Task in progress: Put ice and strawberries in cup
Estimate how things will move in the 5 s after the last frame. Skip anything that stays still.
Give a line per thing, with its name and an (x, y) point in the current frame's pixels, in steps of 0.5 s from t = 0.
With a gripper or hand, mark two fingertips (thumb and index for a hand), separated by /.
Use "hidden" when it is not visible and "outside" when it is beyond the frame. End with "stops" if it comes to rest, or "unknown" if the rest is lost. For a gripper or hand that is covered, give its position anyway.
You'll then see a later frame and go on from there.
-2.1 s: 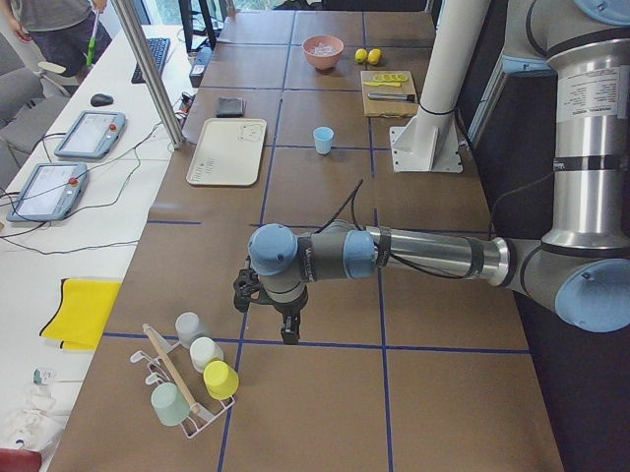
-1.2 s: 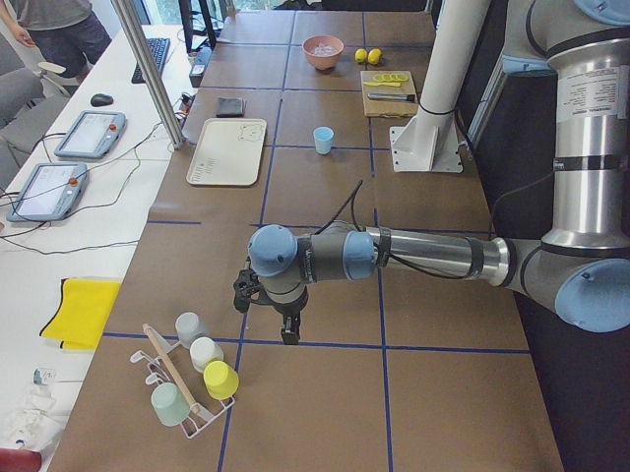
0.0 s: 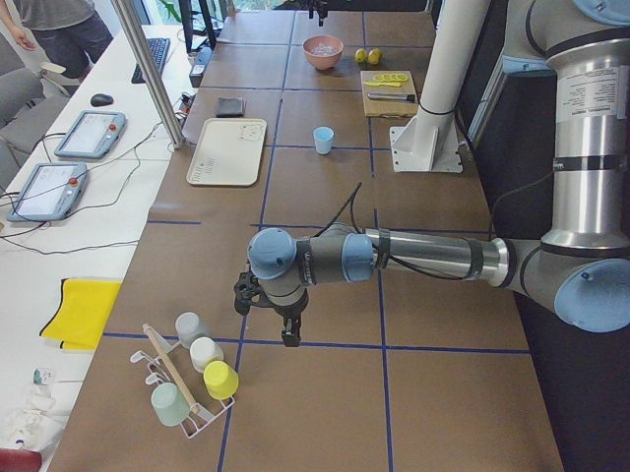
robot's right gripper: (321, 26)/(312, 19) (322, 40)/(312, 32) (323, 48)/(312, 40) (321, 51)/(311, 43) (322, 51)/(313, 45) (323, 52)/(315, 47) (319, 48)/(316, 46) (308, 38)/(307, 36) (299, 48)/(299, 46) (307, 76)/(307, 74) (319, 106)/(319, 103)

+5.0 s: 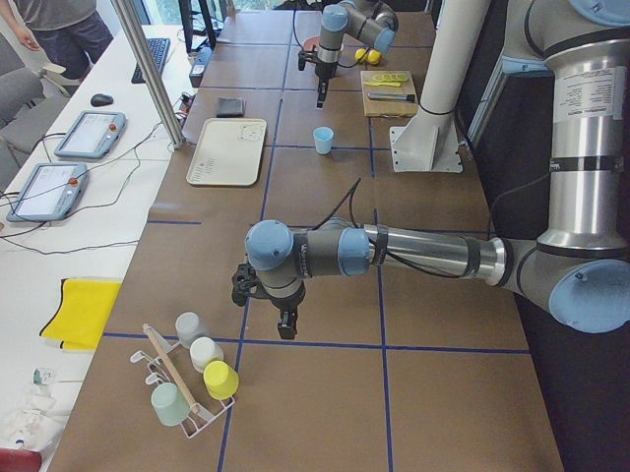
robot's right gripper: (319, 106)/(319, 103) (325, 125)/(325, 121) (324, 131)/(324, 121) (314, 108)/(312, 95) (305, 66)/(300, 55) (312, 46)/(307, 37) (318, 42)/(315, 32) (319, 41)/(318, 32) (319, 42)/(319, 33) (323, 45)/(323, 38) (325, 49)/(325, 42)

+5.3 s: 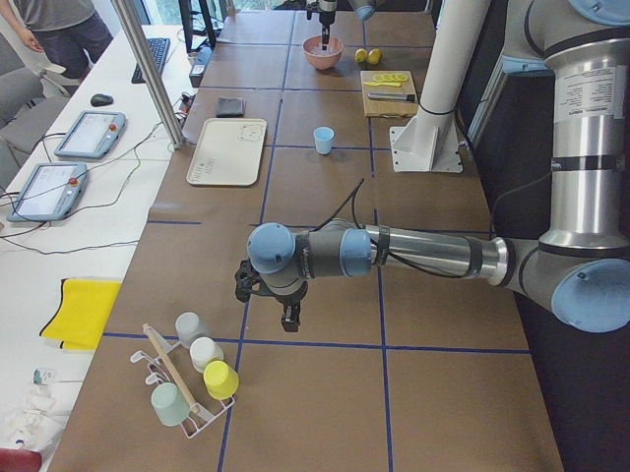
human hand on the left: (40, 46)/(40, 52) (35, 38)/(33, 44) (34, 32)/(31, 38) (39, 31)/(36, 36) (41, 31)/(38, 36) (43, 31)/(40, 36) (41, 31)/(38, 37) (38, 31)/(35, 37) (37, 32)/(34, 38) (43, 36)/(40, 41) (46, 39)/(43, 44)
human hand on the right: outside outside outside (39, 6)/(36, 14) (54, 14)/(54, 22) (70, 21)/(72, 31) (80, 17)/(84, 28) (89, 10)/(93, 20) (96, 5)/(100, 14) (94, 6)/(98, 15) (89, 8)/(93, 17)
robot's right gripper: (325, 49)/(325, 43) (325, 47)/(325, 45) (319, 40)/(319, 37) (310, 39)/(310, 37) (306, 57)/(305, 55) (314, 84)/(313, 81) (325, 114)/(324, 110) (330, 127)/(330, 123) (333, 130)/(332, 121) (322, 120)/(320, 105) (311, 81)/(307, 69)

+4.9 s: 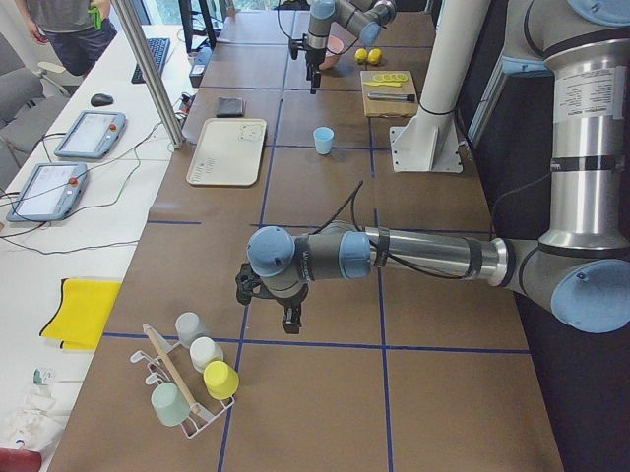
human hand on the left: (47, 38)/(44, 43) (44, 39)/(41, 44) (40, 40)/(37, 45) (37, 40)/(34, 46) (50, 39)/(48, 45) (70, 37)/(68, 42) (97, 36)/(95, 41) (102, 42)/(101, 48) (108, 41)/(107, 47) (114, 32)/(113, 37) (121, 24)/(119, 28)
human hand on the right: (93, 7)/(96, 16) (80, 10)/(84, 19) (67, 14)/(72, 22) (54, 18)/(60, 24) outside outside outside outside outside outside outside
robot's right gripper: (313, 93)/(309, 80) (309, 56)/(303, 45) (318, 39)/(311, 30) (322, 43)/(318, 34) (323, 48)/(320, 41) (330, 50)/(326, 44) (331, 50)/(328, 44) (331, 50)/(329, 46) (328, 45)/(326, 42) (309, 47)/(308, 44) (302, 72)/(301, 69)

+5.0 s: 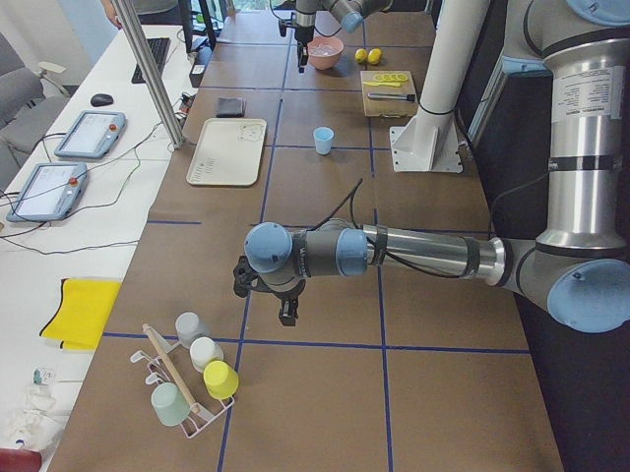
robot's left gripper: (294, 316)/(299, 281) (293, 317)/(298, 282) (293, 317)/(298, 282) (294, 317)/(299, 282) (293, 315)/(298, 281) (288, 311)/(294, 276) (271, 298)/(281, 264) (259, 286)/(271, 254) (256, 271)/(270, 240) (277, 252)/(284, 226) (305, 251)/(308, 228)
robot's right gripper: (302, 72)/(301, 68) (310, 106)/(310, 102) (321, 129)/(321, 124) (324, 132)/(323, 125) (313, 121)/(311, 107) (281, 74)/(277, 62) (285, 25)/(279, 17) (310, 2)/outside outside stops

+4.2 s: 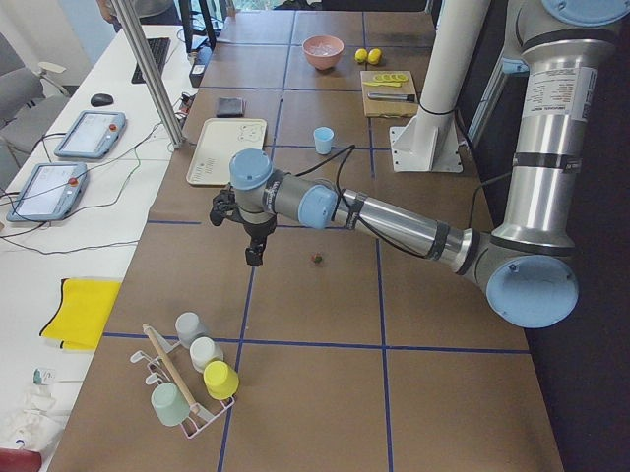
small red strawberry: (317, 259) (317, 259) (317, 259) (317, 259) (317, 259) (318, 246) (320, 231) (321, 214) (314, 170) (321, 141) hidden
robot's left gripper: (260, 263)/(270, 234) (287, 251)/(292, 226) (310, 254)/(313, 231) (311, 267)/(314, 244) (314, 270)/(317, 248) (316, 262)/(317, 254) (320, 246)/(322, 238) (320, 216)/(321, 208) (314, 174)/(314, 167) (322, 144)/(322, 138) (323, 128)/(323, 122)

